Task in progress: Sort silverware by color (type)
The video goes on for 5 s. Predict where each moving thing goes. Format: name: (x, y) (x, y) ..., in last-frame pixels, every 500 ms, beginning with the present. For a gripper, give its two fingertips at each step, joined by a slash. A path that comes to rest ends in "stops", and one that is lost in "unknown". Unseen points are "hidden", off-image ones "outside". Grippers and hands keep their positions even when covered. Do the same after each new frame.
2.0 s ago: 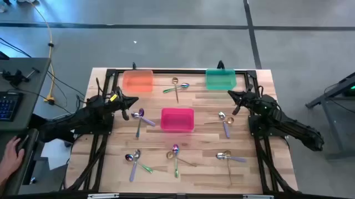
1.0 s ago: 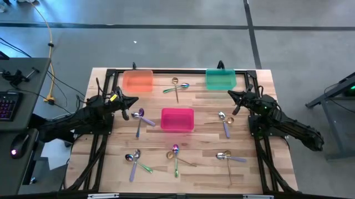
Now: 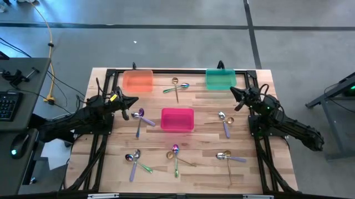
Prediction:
gold long-handled spoon: (221, 122) (221, 122) (221, 122) (221, 122) (221, 122) (221, 122) (220, 119) (217, 112) (216, 103) (219, 91) (222, 80)
robot's right gripper: (231, 87)/(231, 87) (219, 98)/(219, 98) (212, 109)/(213, 108) (217, 122)/(218, 118) (218, 125)/(219, 120) (218, 123)/(218, 122) (216, 122)/(216, 122) (209, 119)/(209, 119) (216, 90)/(216, 90) (221, 75)/(221, 75) (220, 79)/(220, 79)

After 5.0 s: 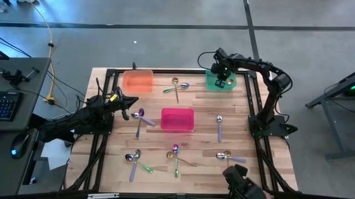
robot's left gripper: (138, 98)/(138, 98) (138, 98)/(138, 98) (138, 98)/(138, 98) (138, 98)/(138, 98) (139, 103)/(139, 103) (146, 111)/(146, 112) (151, 114)/(151, 117) (150, 117)/(150, 120) (146, 118)/(145, 121) (145, 119)/(144, 121) (145, 115)/(145, 116)
robot's right gripper: (220, 79)/(220, 79) (219, 80)/(220, 79) (213, 75)/(213, 74) (204, 76)/(204, 76) (199, 84)/(200, 84) (196, 93)/(196, 92) (194, 97)/(194, 97) stops

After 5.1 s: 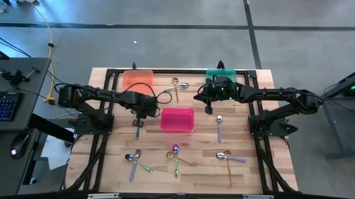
silver spoon with lavender handle: (144, 114) (155, 107) (175, 118) (177, 119) stops
robot's left gripper: (146, 113)/(145, 114) (159, 108)/(159, 109) (176, 116)/(176, 117) (178, 118)/(178, 119) (180, 119)/(180, 119) (178, 117)/(178, 117) (167, 116)/(167, 116) (164, 117)/(164, 117) (162, 125)/(162, 125) (148, 143)/(148, 143) (142, 149)/(140, 153)
robot's right gripper: (194, 98)/(194, 98) (193, 98)/(193, 98) (193, 98)/(193, 98) (193, 98)/(193, 97) (193, 98)/(193, 97) (193, 98)/(193, 98) (193, 103)/(193, 103) (192, 108)/(192, 108) stops

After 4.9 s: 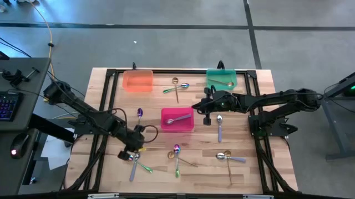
iridescent spoon with green handle: (138, 163) (138, 163) (138, 163) (138, 163) (139, 164) (138, 161) (138, 143) (135, 93) (136, 82) stops
robot's left gripper: (142, 148)/(140, 151) (142, 158)/(139, 163) (141, 161)/(139, 167) (141, 160)/(138, 166) (140, 161)/(139, 165) (138, 161)/(138, 161) (141, 141)/(141, 141) (139, 89)/(139, 89) (139, 76)/(139, 77) stops

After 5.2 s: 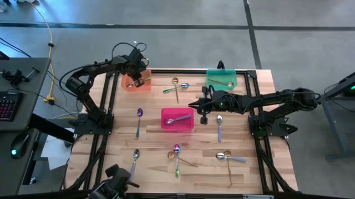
silver spoon with lavender handle: (220, 128) (220, 128) (220, 128) (220, 128) (220, 128) (220, 128) (220, 128) (219, 128) (217, 125) (207, 115) (190, 115)
robot's left gripper: (138, 75)/(138, 77) (144, 70)/(144, 70) (153, 87)/(153, 88) (158, 112)/(158, 112) (159, 113)/(159, 113) (160, 113)/(160, 113) (160, 113)/(160, 113) (160, 113)/(160, 113) (160, 111)/(160, 111) (159, 102)/(159, 102) (157, 96)/(157, 96)
robot's right gripper: (189, 106)/(189, 106) (188, 105)/(188, 105) (188, 97)/(188, 96) (193, 104)/(193, 103) (196, 107)/(197, 105) (209, 115)/(211, 112) (217, 123)/(220, 121) (216, 124)/(219, 123) (214, 121)/(214, 121) (202, 111)/(202, 111) (181, 108)/(181, 108)

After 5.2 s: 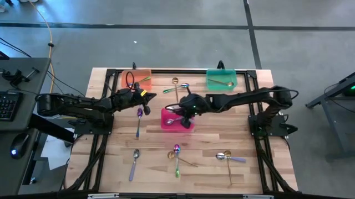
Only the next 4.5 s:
silver spoon with lavender handle: (184, 115) (180, 117) (177, 120) stops
robot's right gripper: (177, 113)/(177, 113) (175, 117)/(175, 117) (174, 115)/(174, 115) (176, 106)/(176, 106) (176, 101)/(176, 101) (180, 95)/(180, 95) (179, 95)/(179, 95) (178, 98)/(178, 98) (180, 93)/(180, 93) (186, 90)/(186, 90)

